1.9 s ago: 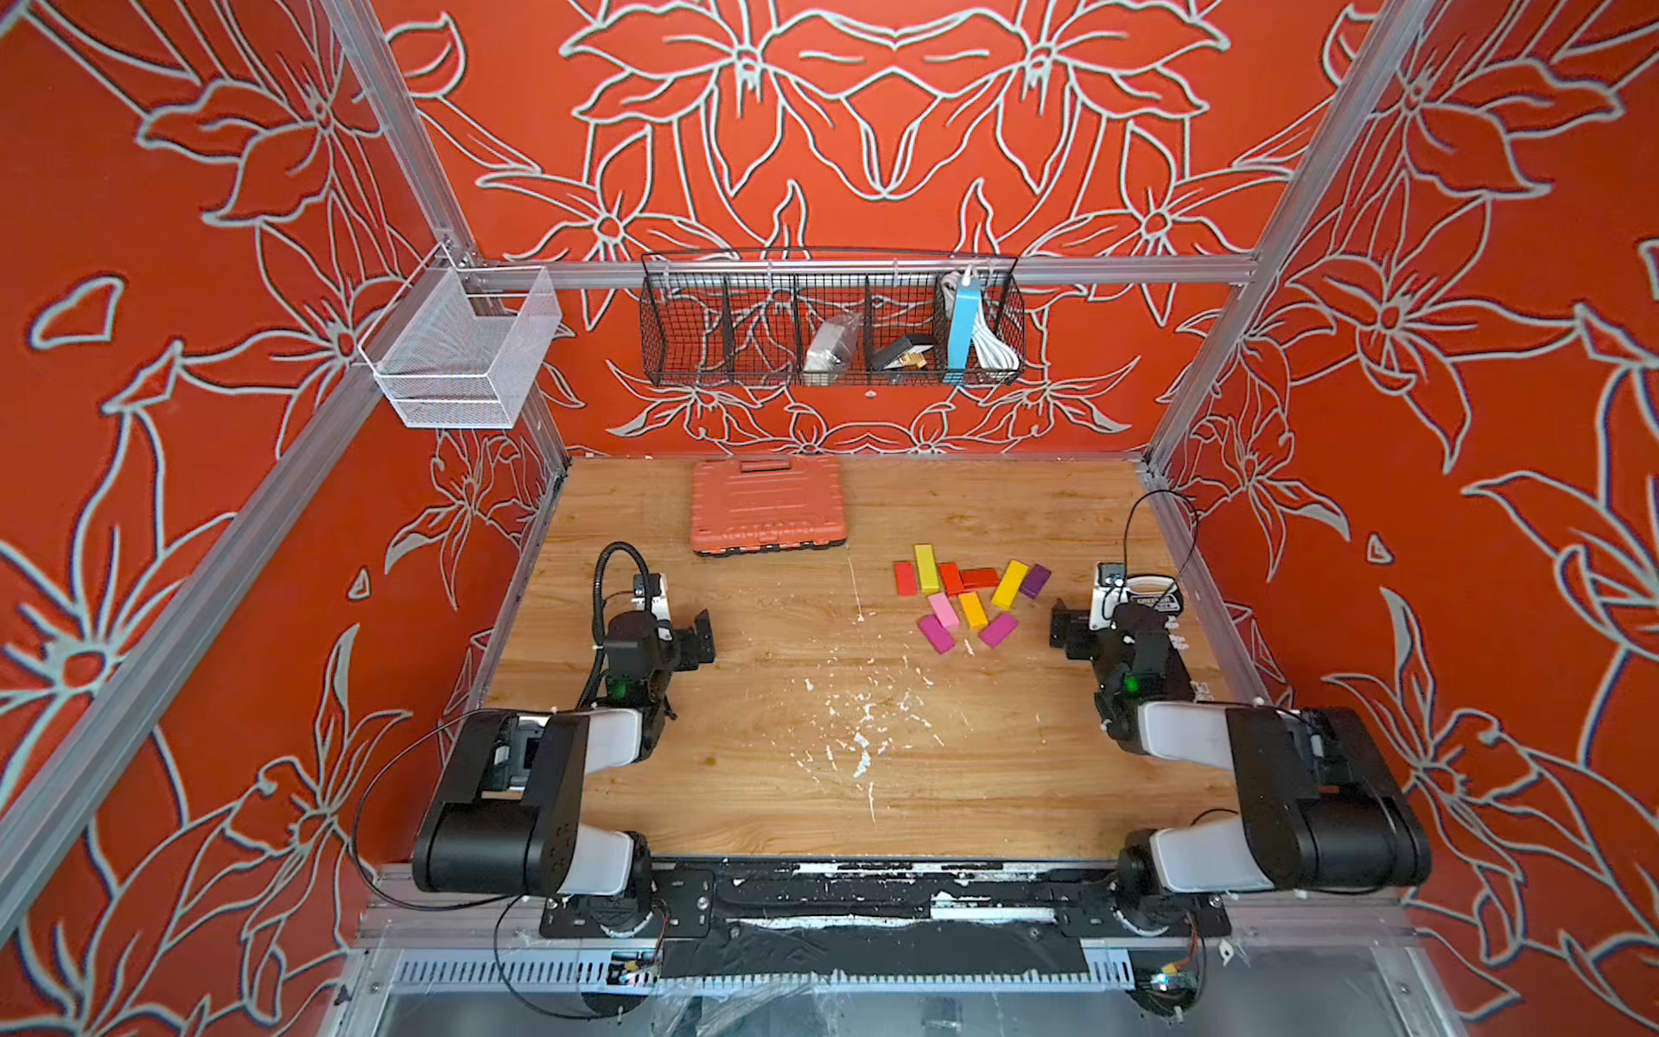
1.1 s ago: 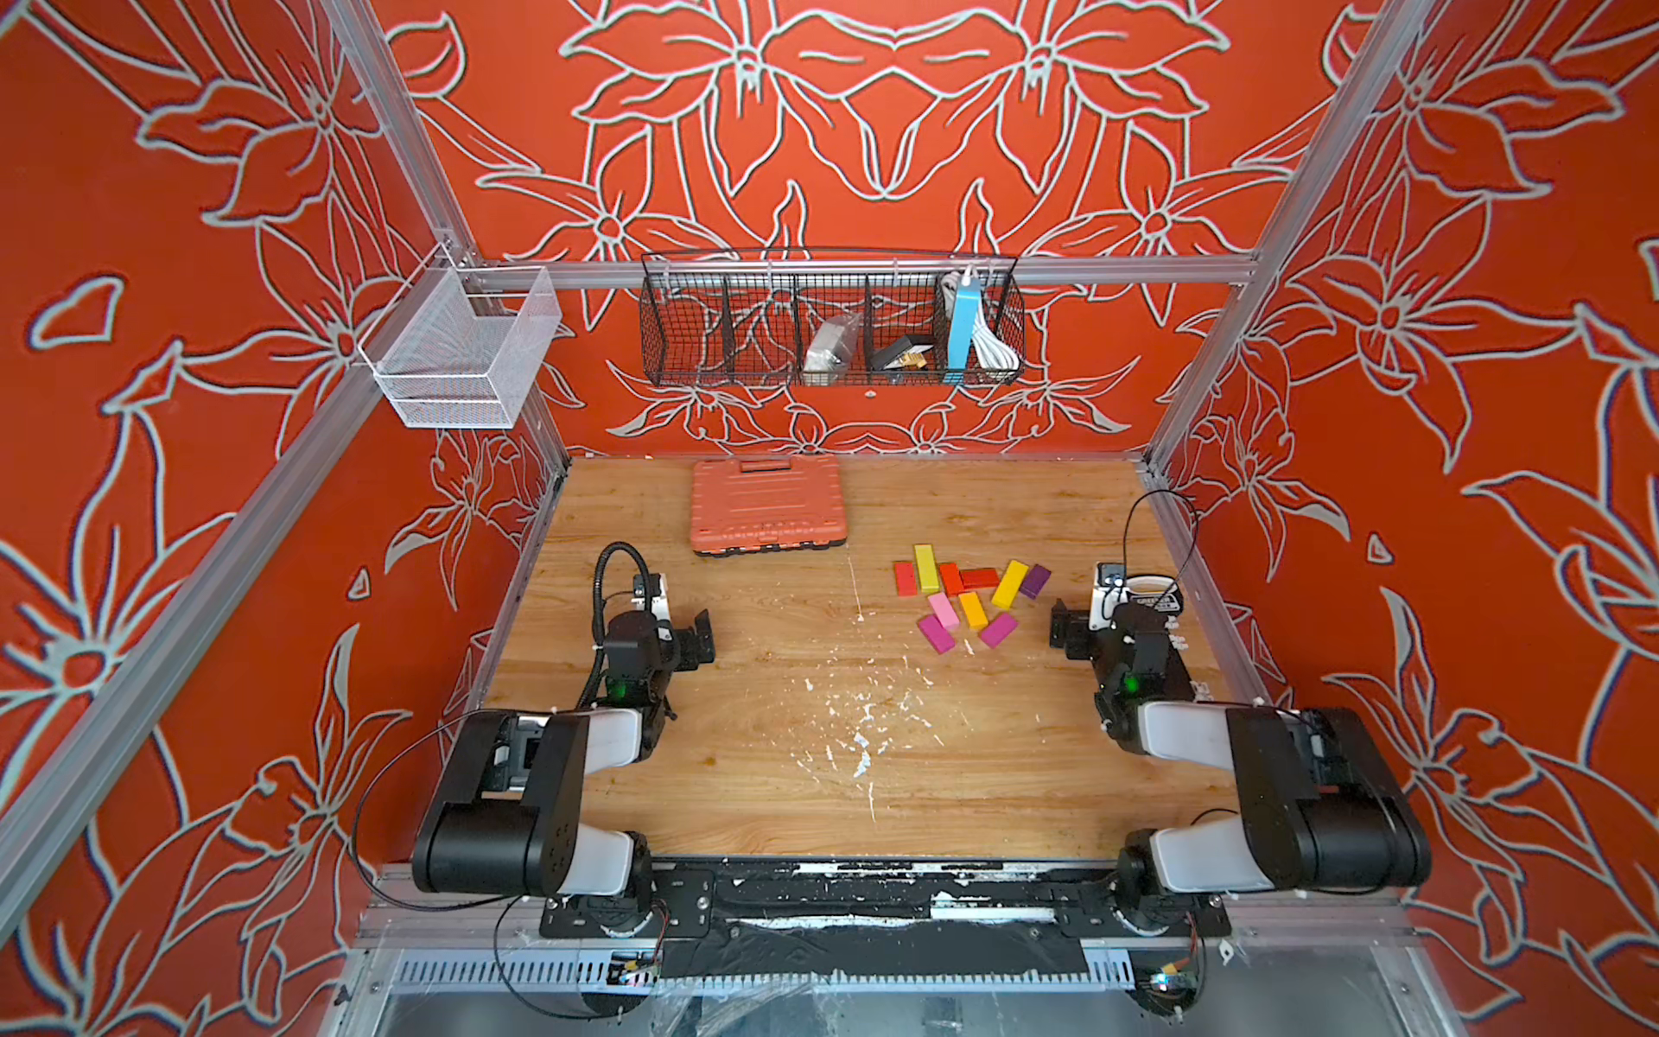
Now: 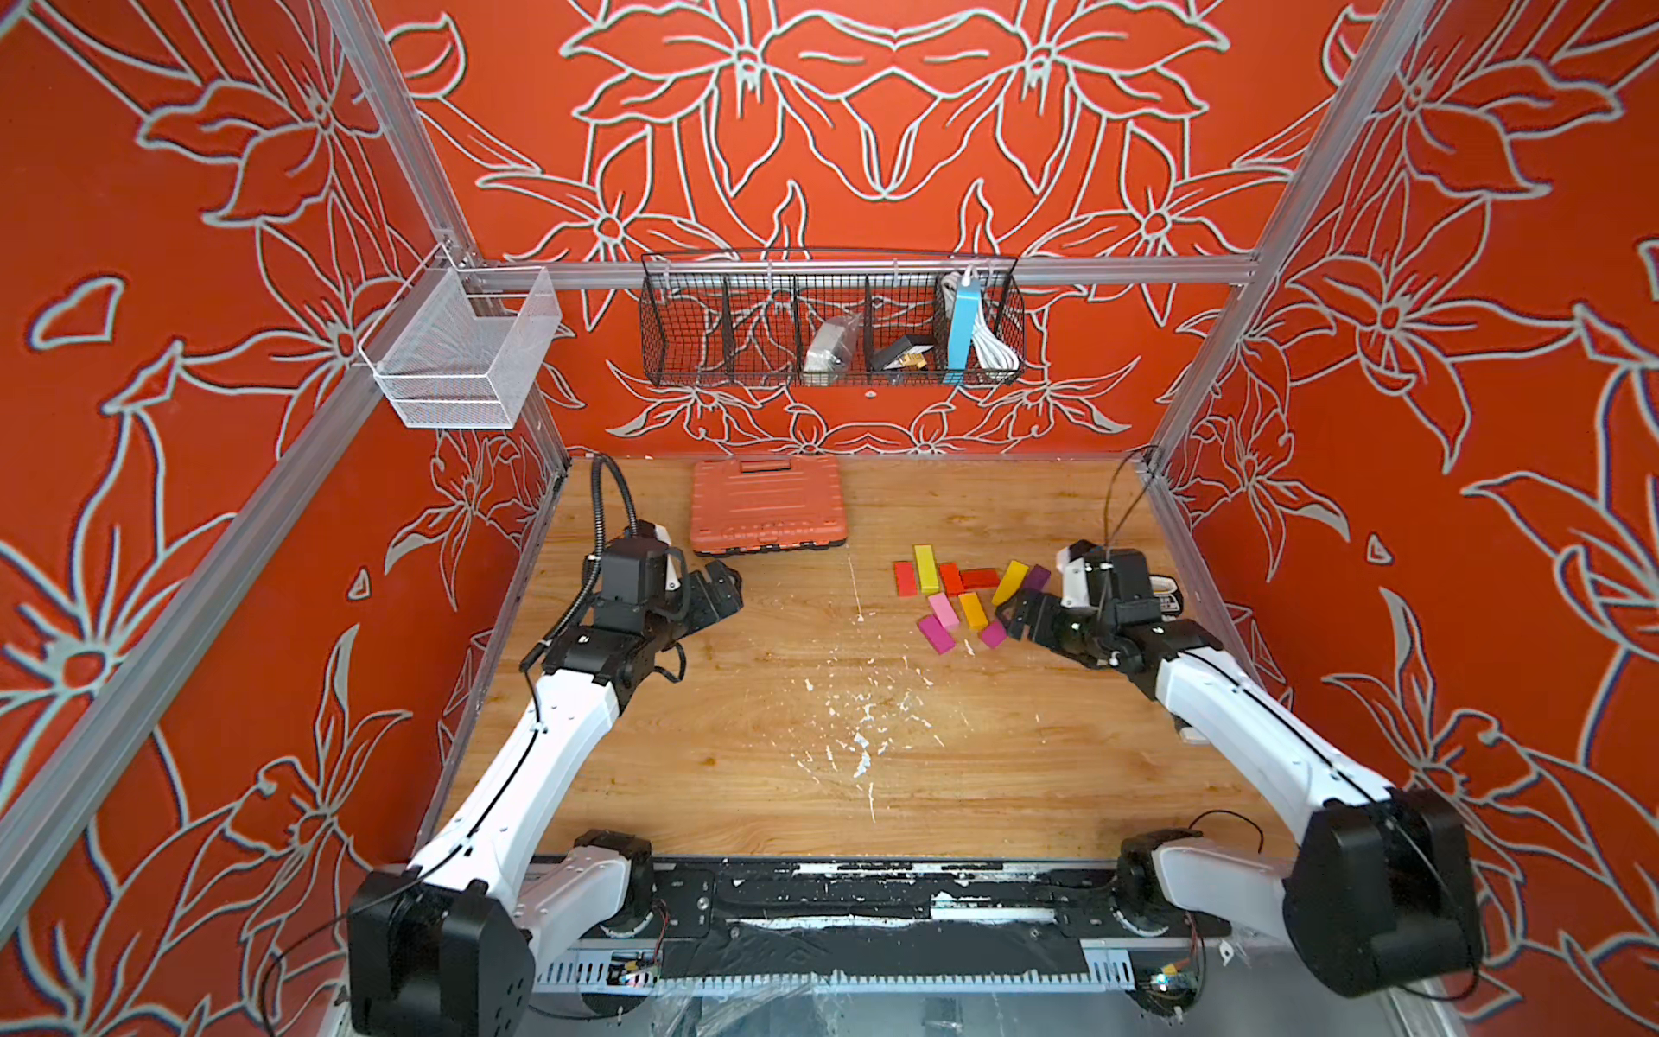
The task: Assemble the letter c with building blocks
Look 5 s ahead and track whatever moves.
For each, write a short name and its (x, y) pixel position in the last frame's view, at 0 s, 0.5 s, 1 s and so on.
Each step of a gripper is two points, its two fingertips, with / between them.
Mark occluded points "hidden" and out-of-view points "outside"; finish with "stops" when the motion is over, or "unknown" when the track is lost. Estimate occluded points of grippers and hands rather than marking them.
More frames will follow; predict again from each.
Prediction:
magenta block: (936, 633) (933, 633) (930, 633) hidden (912, 630) (912, 630) (912, 630) hidden (858, 646) (798, 669) hidden
left gripper: (741, 604)/(728, 570) (760, 610)/(746, 576) (779, 616)/(764, 582) (808, 620)/(795, 588) (862, 633)/(867, 606) (889, 636)/(925, 646) (887, 638)/(925, 648) (889, 640)/(921, 648) (842, 651)/(874, 653) (778, 687)/(804, 674) (783, 677)/(799, 657)
right gripper: (1003, 633)/(1011, 599) (960, 637)/(968, 603) (917, 641)/(925, 607) (889, 648)/(898, 613) (949, 660)/(955, 623) (993, 675)/(1003, 638) (994, 677)/(1004, 641) (1000, 679)/(1011, 643) (998, 674)/(1011, 635) (959, 687)/(972, 648) (956, 687)/(969, 648)

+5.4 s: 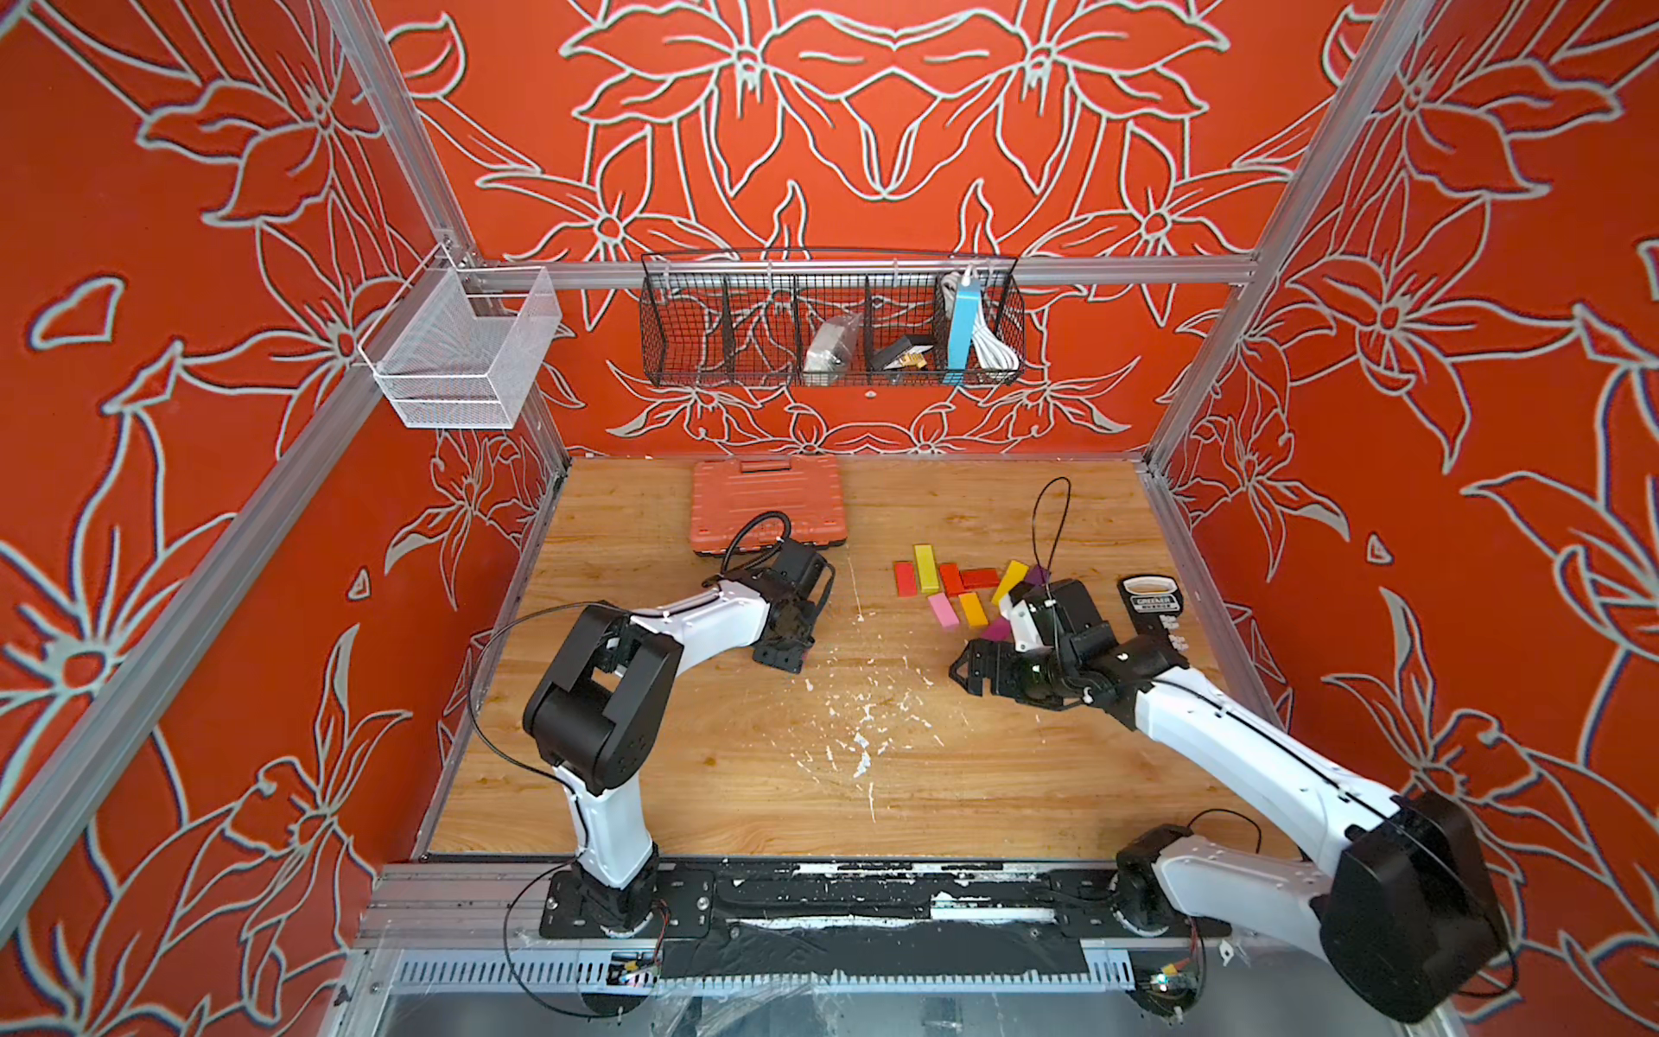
left gripper: (788, 669)/(796, 643) (796, 666)/(801, 638) (798, 666)/(804, 635) (832, 623)/(830, 587) (875, 593)/(870, 556) (895, 588)/(921, 575) (884, 588)/(926, 591) (889, 586)/(931, 586) (887, 591)/(920, 593) (887, 589)/(916, 588) (871, 592)/(901, 591)
right gripper: (954, 687)/(967, 648) (954, 687)/(967, 648) (959, 687)/(972, 648) (980, 659)/(992, 622) (992, 648)/(1002, 612) (989, 657)/(999, 621) stops

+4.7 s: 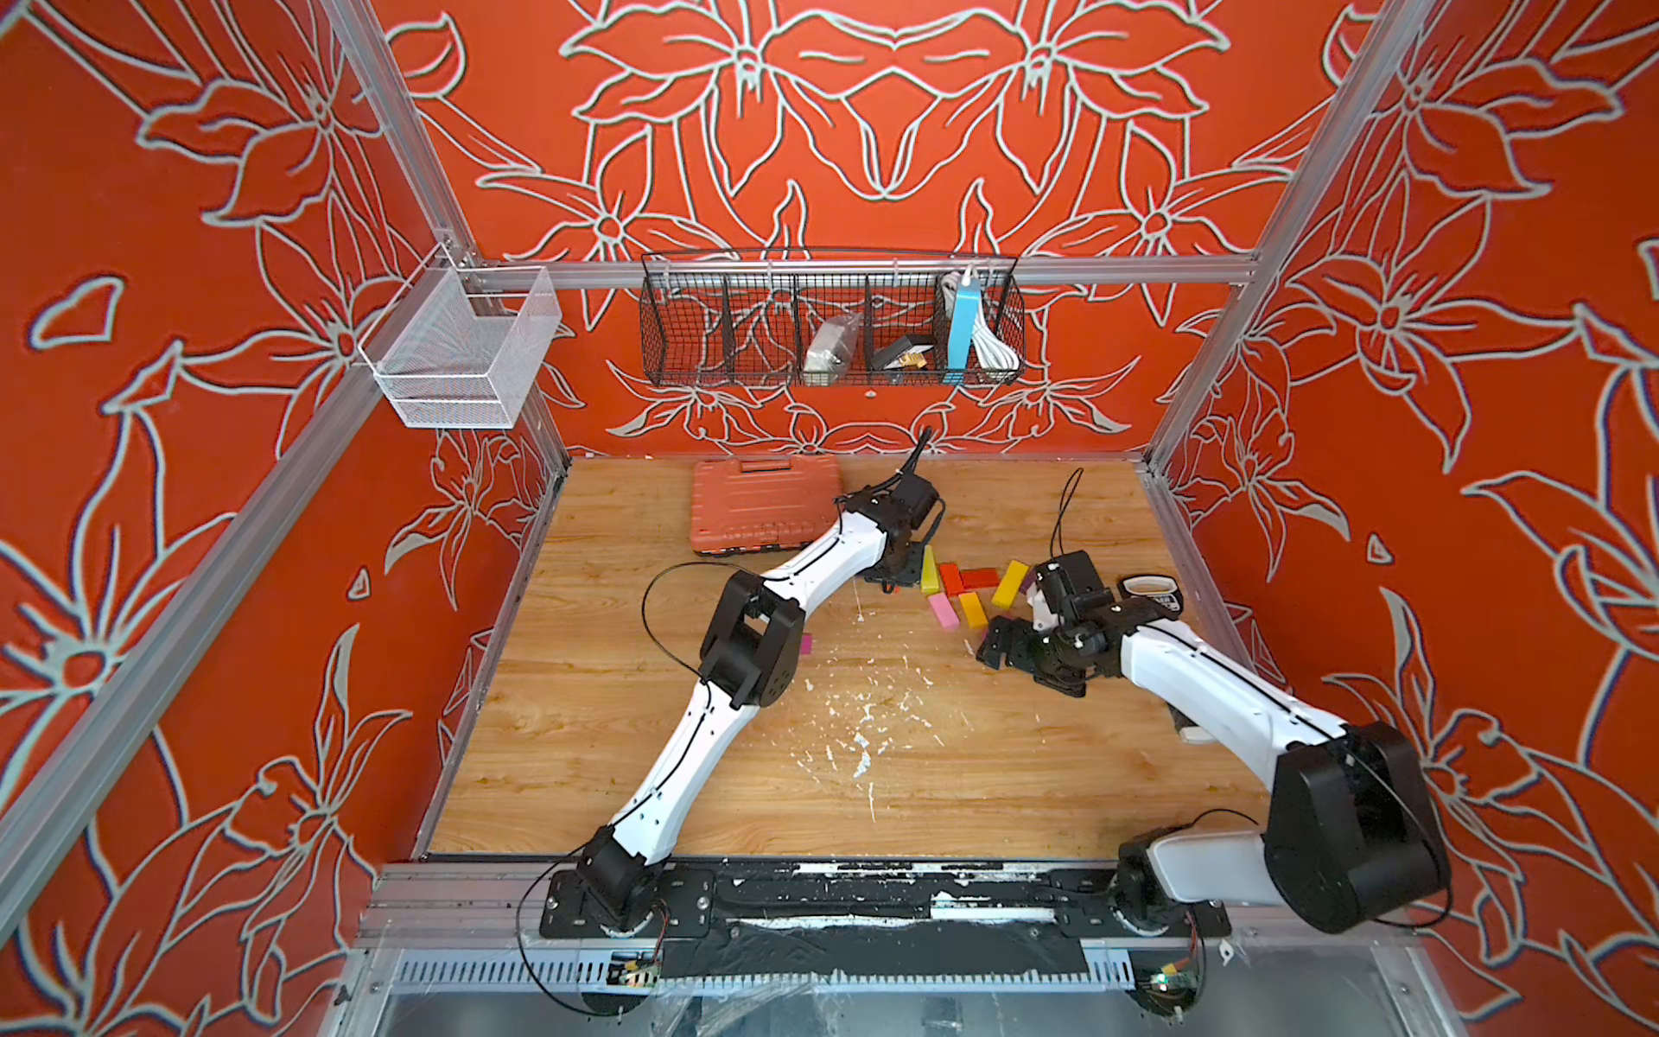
red block: hidden (876, 588) (780, 625) (736, 640) (741, 648) (743, 644) (744, 643) (744, 643) (748, 643) (759, 643) (765, 643)
left gripper: (887, 588)/(915, 586) (863, 594)/(894, 594) (767, 633)/(798, 622) (726, 661)/(747, 633) (734, 666)/(749, 638) (738, 662)/(749, 633) (727, 661)/(750, 624) (712, 661)/(751, 613) (708, 661)/(758, 607) (721, 661)/(772, 607) (726, 661)/(778, 609)
right gripper: (977, 661)/(990, 625) (985, 664)/(995, 627) (949, 674)/(964, 638) (915, 674)/(928, 635) (910, 674)/(923, 635) (910, 672)/(923, 633) (903, 671)/(915, 633) (894, 671)/(905, 633) (888, 674)/(898, 634) (884, 679)/(894, 638) (875, 664)/(883, 625)

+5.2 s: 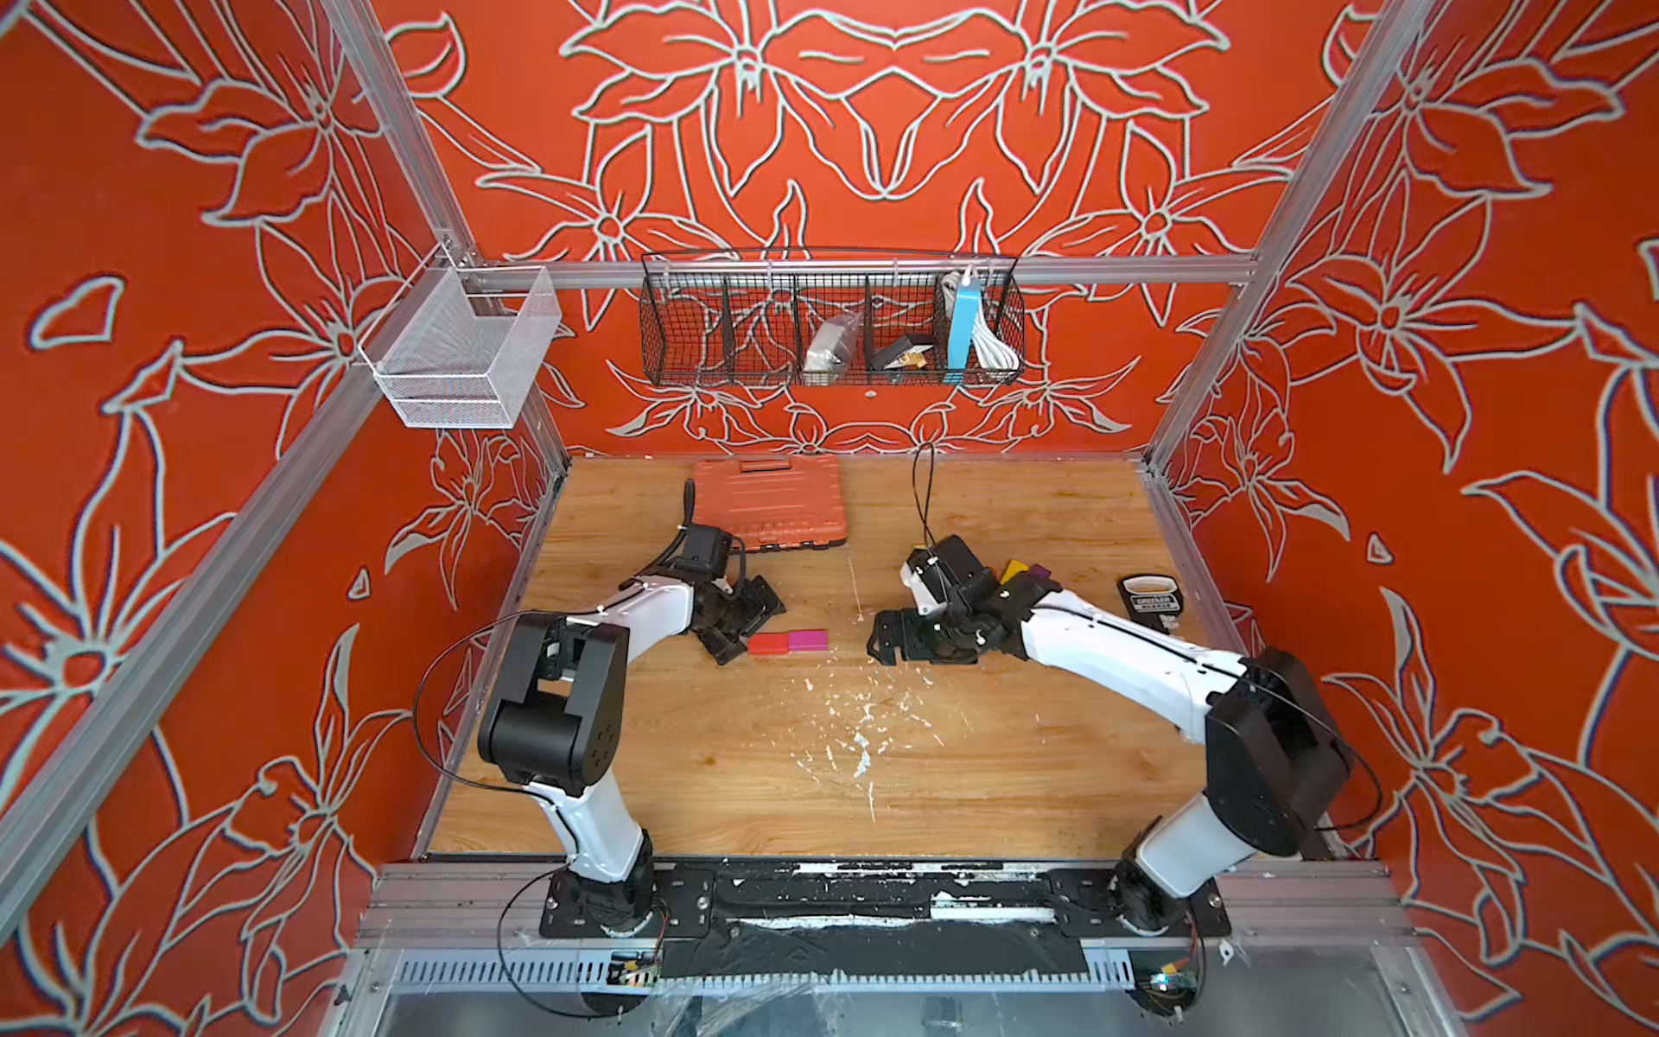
right gripper: (871, 658)/(879, 620) (814, 614)/(827, 578) (788, 617)/(806, 578) (784, 621)/(802, 582) (780, 627)/(798, 588) stops

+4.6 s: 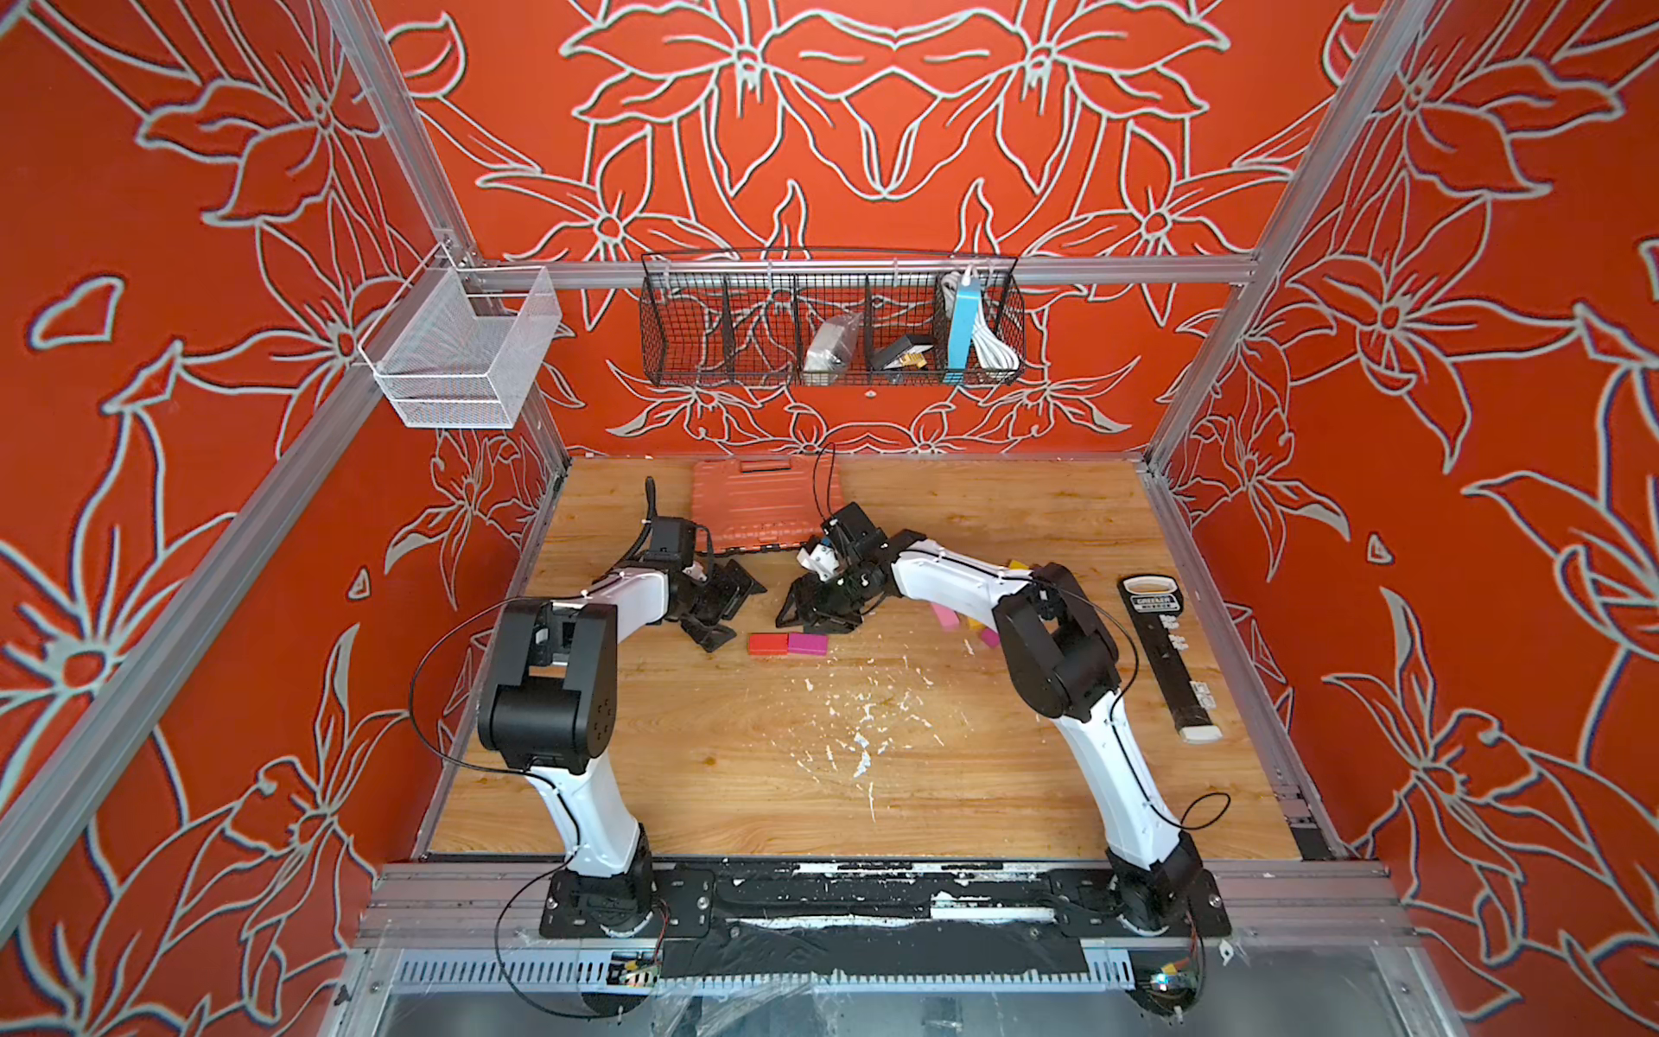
left gripper: (713, 648)/(765, 591) (716, 648)/(767, 591) (719, 650)/(769, 591) (728, 651)/(780, 593) (743, 655)/(797, 598) (750, 656)/(803, 599) (734, 650)/(790, 593) (751, 629)/(817, 581) stops
right gripper: (775, 625)/(796, 583) (770, 625)/(791, 583) (766, 625)/(789, 583) (792, 621)/(813, 581) (822, 638)/(842, 599) (832, 639)/(851, 601) (899, 599)/(913, 562) (974, 584)/(1014, 591) (986, 587)/(1033, 603) stops

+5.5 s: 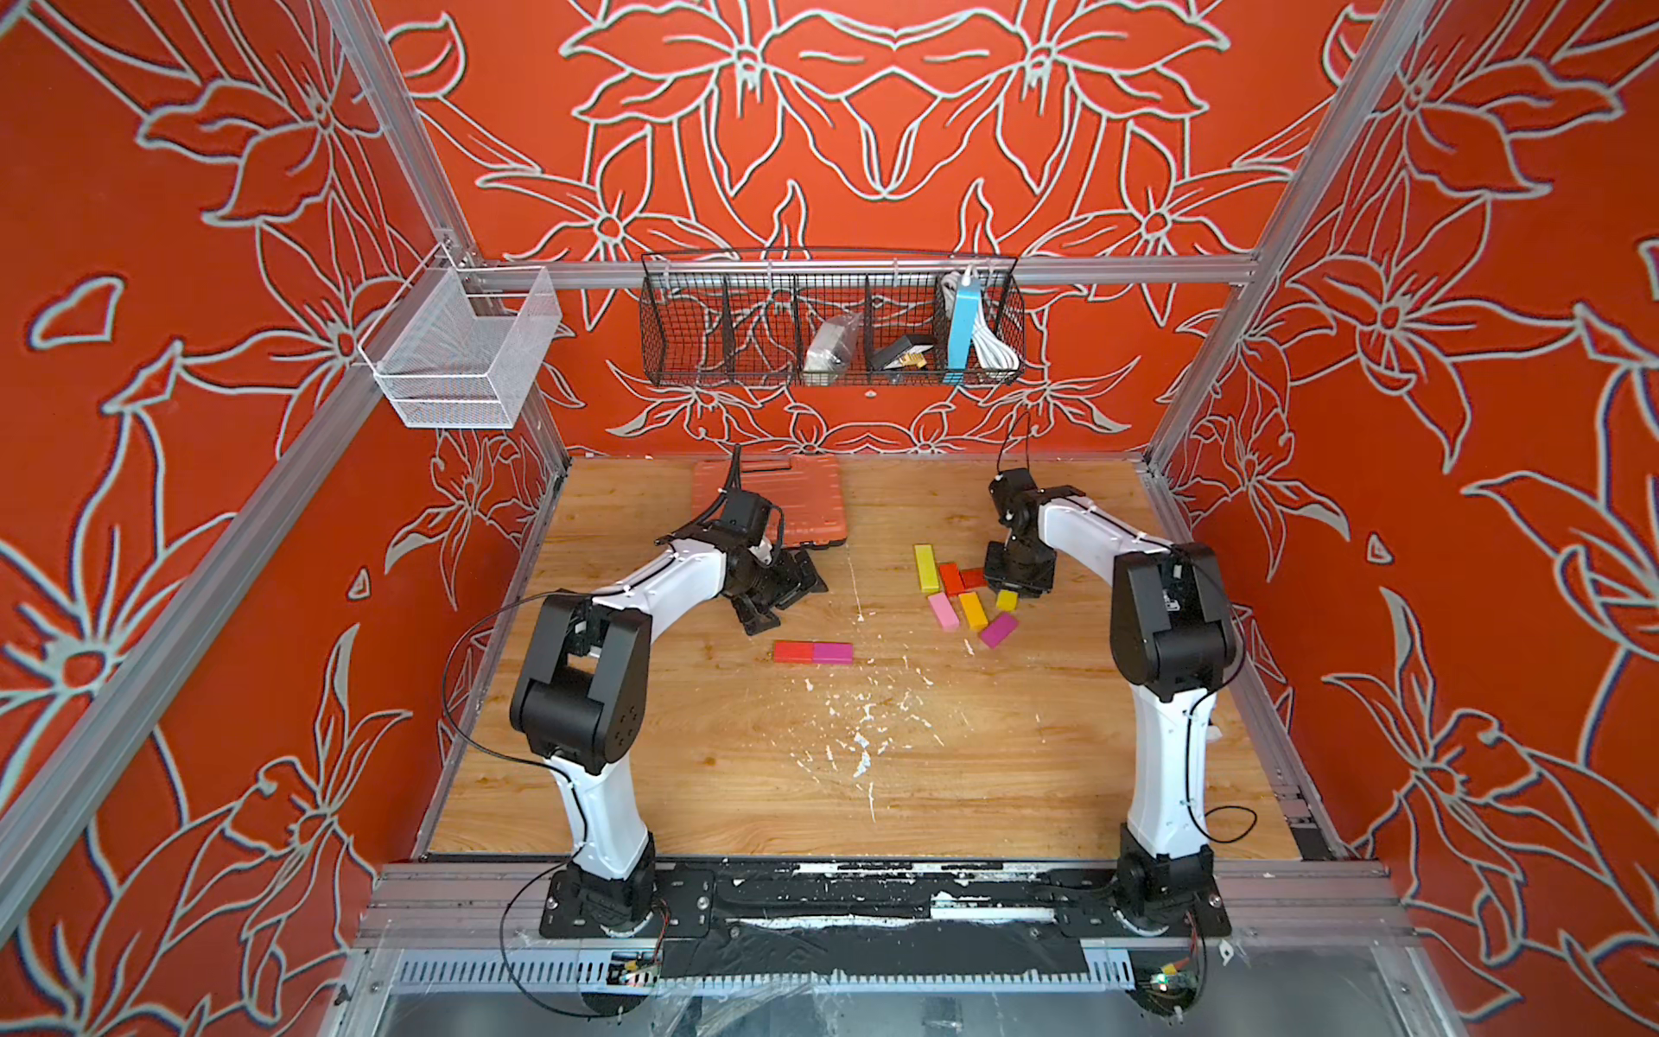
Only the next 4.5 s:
long yellow block: (1011, 588) (1013, 586) (967, 596) hidden (796, 716) (792, 716) (786, 713) (784, 713) hidden hidden
left gripper: (759, 633)/(824, 586) (759, 633)/(824, 586) (723, 633)/(788, 579) (683, 651)/(745, 590) (666, 670)/(725, 604) (666, 672)/(725, 605) (666, 674)/(726, 606) (704, 712)/(772, 650) (739, 754)/(816, 696) (755, 767)/(834, 708)
right gripper: (995, 588)/(1029, 594) (998, 586)/(1031, 594) (951, 601)/(985, 608) (855, 676)/(887, 677) (791, 727)/(822, 724) (776, 731)/(807, 728) (767, 729)/(808, 728) (834, 727)/(848, 697) (893, 737)/(895, 693) (907, 744)/(909, 700)

